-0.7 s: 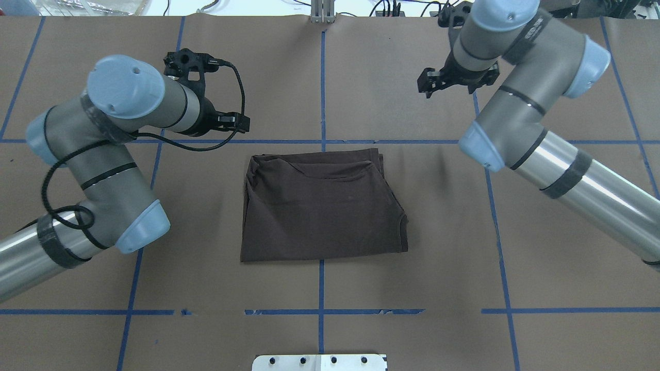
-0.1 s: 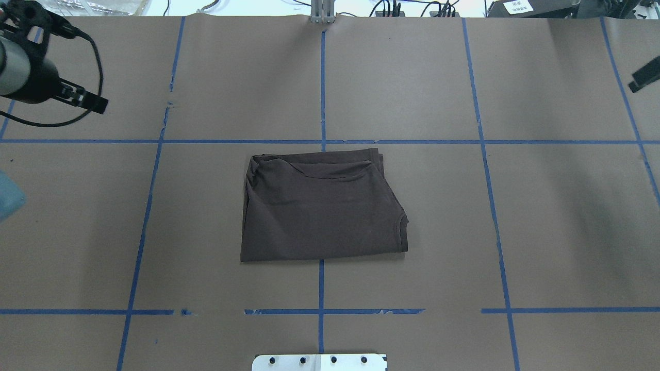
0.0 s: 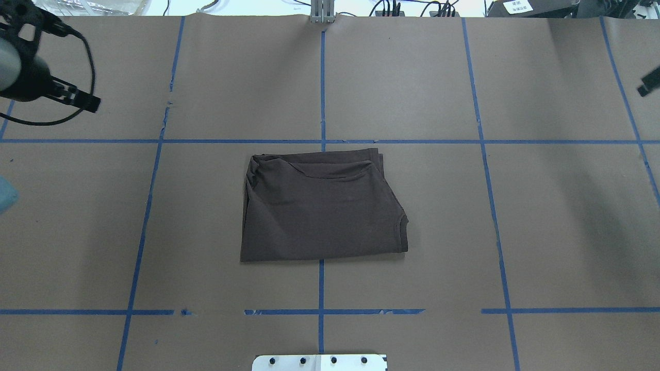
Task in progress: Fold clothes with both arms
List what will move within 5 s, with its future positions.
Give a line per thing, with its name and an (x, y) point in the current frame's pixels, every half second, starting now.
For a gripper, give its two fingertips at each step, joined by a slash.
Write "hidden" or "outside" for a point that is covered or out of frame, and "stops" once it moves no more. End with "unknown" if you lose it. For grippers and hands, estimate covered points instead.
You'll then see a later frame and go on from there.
robot's left gripper: (29, 85)/(75, 104) outside outside outside outside stops

